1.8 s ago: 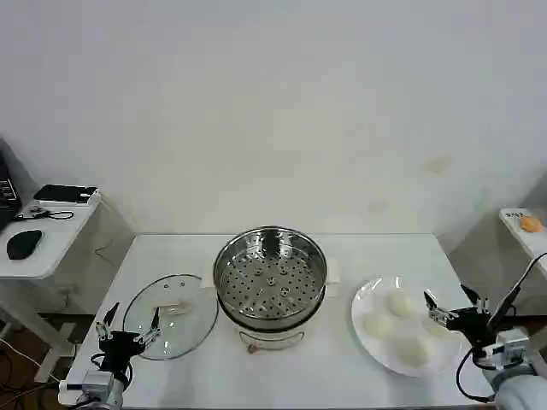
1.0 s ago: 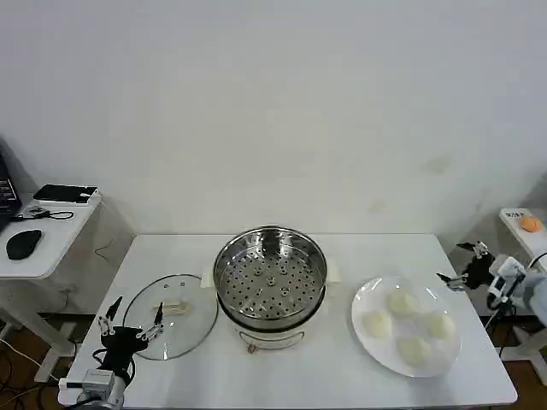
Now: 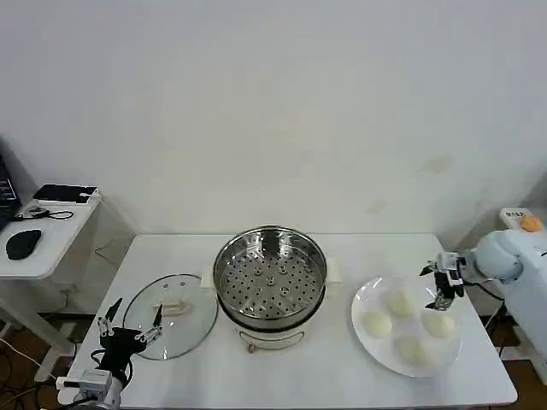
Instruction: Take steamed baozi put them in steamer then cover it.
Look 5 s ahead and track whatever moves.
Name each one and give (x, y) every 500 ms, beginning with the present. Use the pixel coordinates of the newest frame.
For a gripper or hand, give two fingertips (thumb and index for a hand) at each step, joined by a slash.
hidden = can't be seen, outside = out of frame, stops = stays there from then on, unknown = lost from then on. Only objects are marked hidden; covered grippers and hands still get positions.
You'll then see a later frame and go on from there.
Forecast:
white baozi: (401, 303) (401, 303) (401, 303) (400, 303) (399, 286) (369, 244) (315, 217) (281, 220) (272, 230) (267, 241) (265, 250)
human hand: outside outside outside outside outside outside (72, 187)/(91, 185) (64, 194)/(79, 187) outside outside outside
robot's left gripper: (123, 302)/(158, 307) (120, 304)/(155, 309) (120, 308)/(155, 313) (121, 310)/(155, 314) (123, 309)/(157, 314) (124, 309)/(158, 315) (123, 311)/(157, 316) (125, 321)/(159, 326) (127, 326)/(161, 331) stops
robot's right gripper: (422, 316)/(417, 288) (408, 321)/(402, 294) (406, 326)/(400, 300) (408, 324)/(403, 302) (409, 304)/(405, 283) (361, 253)/(357, 231) (306, 234)/(299, 212) (288, 239)/(271, 222) (291, 243)/(269, 237) (284, 254)/(262, 250) (281, 261)/(260, 256)

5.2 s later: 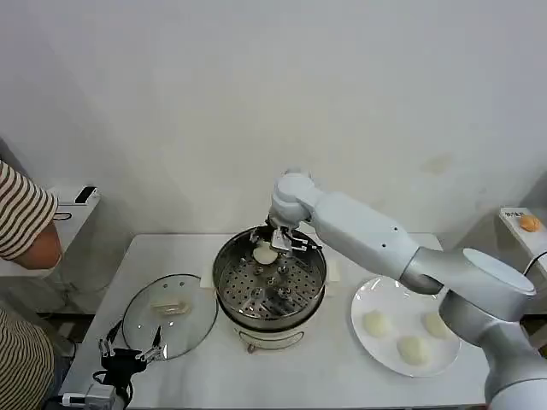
human hand: outside (74, 211)/(86, 207) (104, 270)/(114, 270) (92, 273)/(103, 276) outside outside outside outside outside outside outside
robot's left gripper: (122, 325)/(156, 329) (125, 325)/(159, 329) (126, 325)/(159, 328) (127, 320)/(161, 322) (126, 317)/(161, 319) (128, 316)/(162, 319) (128, 317)/(162, 320) (130, 318)/(163, 321) stops
robot's right gripper: (282, 263)/(261, 258) (284, 263)/(259, 256) (281, 250)/(257, 236) (310, 237)/(298, 208) (362, 270)/(357, 240) (382, 302)/(377, 273) (383, 329)/(377, 302) (384, 339)/(379, 312) (385, 343)/(379, 316) (385, 348)/(379, 321) (383, 342)/(379, 323)

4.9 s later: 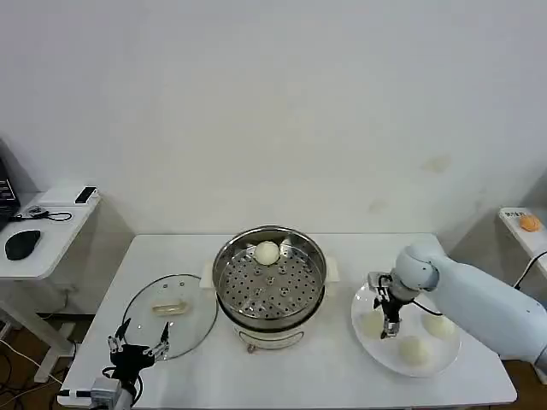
white baozi: (374, 324) (373, 316) (365, 281) (325, 246) (277, 252) (252, 272) (240, 280) stops
robot's left gripper: (131, 322)/(164, 324) (132, 320)/(165, 323) (131, 315)/(165, 318) (129, 314)/(163, 317) (127, 310)/(162, 313) (128, 308)/(162, 311) (130, 309)/(164, 312) (128, 311)/(162, 313) (129, 312)/(163, 315) (131, 314)/(166, 317) (135, 316)/(170, 319)
robot's right gripper: (383, 344)/(378, 321) (385, 336)/(381, 316) (367, 290)/(363, 271) (320, 258)/(316, 238) (279, 274)/(275, 255) (257, 291)/(253, 273) (246, 297)/(243, 278) (243, 299)/(240, 273) (270, 284)/(264, 257) (346, 281)/(337, 253) (410, 331)/(399, 300)

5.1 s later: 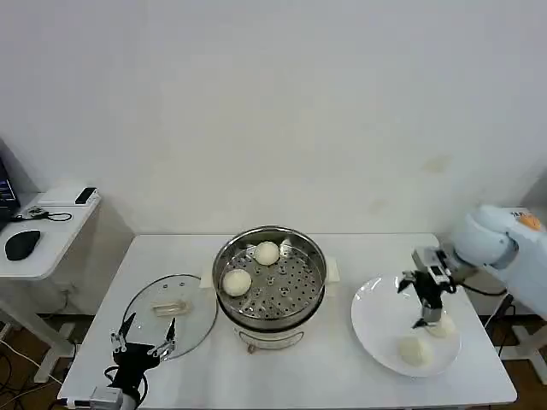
white baozi: (414, 350) (414, 350) (414, 350) (414, 350) (414, 350) (414, 344) (413, 323) (371, 269) (311, 238) (272, 258) (270, 284)
robot's right gripper: (418, 339)/(405, 308) (435, 363)/(421, 332) (436, 370)/(423, 339) (432, 376)/(419, 346) (429, 377)/(416, 347) (428, 373)/(416, 346) (422, 346)/(412, 319) (376, 281)/(366, 255) (313, 254)/(299, 230) (288, 279)/(264, 263) (290, 300)/(264, 291)

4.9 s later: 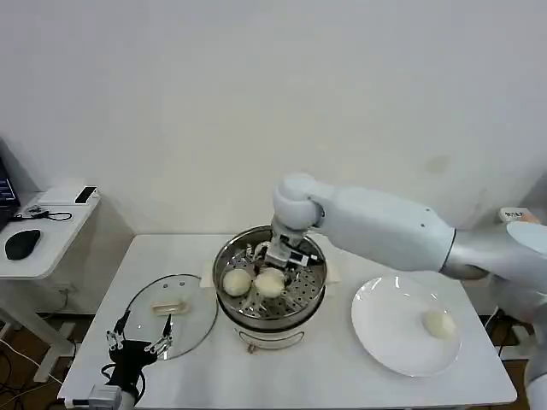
white baozi: (270, 283) (268, 290) (266, 298) (265, 304) stops
robot's left gripper: (130, 315)/(166, 317) (130, 312)/(165, 315) (130, 313)/(164, 316) (131, 313)/(166, 316) (138, 307)/(172, 311) (144, 301)/(178, 306) (152, 305)/(186, 311) (153, 312)/(187, 318) stops
robot's right gripper: (289, 298)/(264, 288) (285, 307)/(258, 301) (286, 314)/(258, 310) (286, 311)/(256, 305) (302, 275)/(275, 261) (372, 265)/(358, 236) (428, 305)/(419, 275) (446, 341)/(437, 311) (454, 350)/(445, 321) (450, 345)/(440, 317) (449, 347)/(439, 319)

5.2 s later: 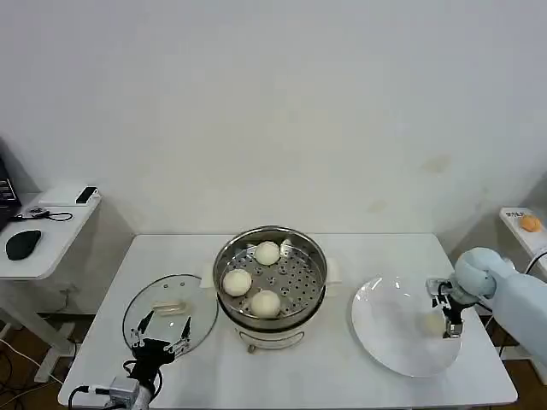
white baozi: (437, 323) (437, 319) (438, 314) (377, 289) (317, 264) (271, 246) (283, 261) (293, 269) (295, 272) stops
robot's left gripper: (154, 315)/(186, 320) (155, 315)/(187, 321) (155, 314)/(187, 320) (154, 311)/(187, 316) (150, 307)/(183, 312) (147, 303)/(181, 307) (147, 301)/(181, 304) (147, 300)/(181, 304) (146, 300)/(180, 304) (145, 300)/(179, 304) (140, 298)/(175, 300)
robot's right gripper: (449, 347)/(439, 319) (449, 348)/(440, 323) (447, 339)/(439, 314) (393, 299)/(388, 273) (309, 256)/(305, 230) (274, 270)/(268, 245) (290, 286)/(282, 262) (304, 289)/(295, 266) (306, 292)/(297, 267) (309, 270)/(301, 243) (323, 213)/(328, 183)

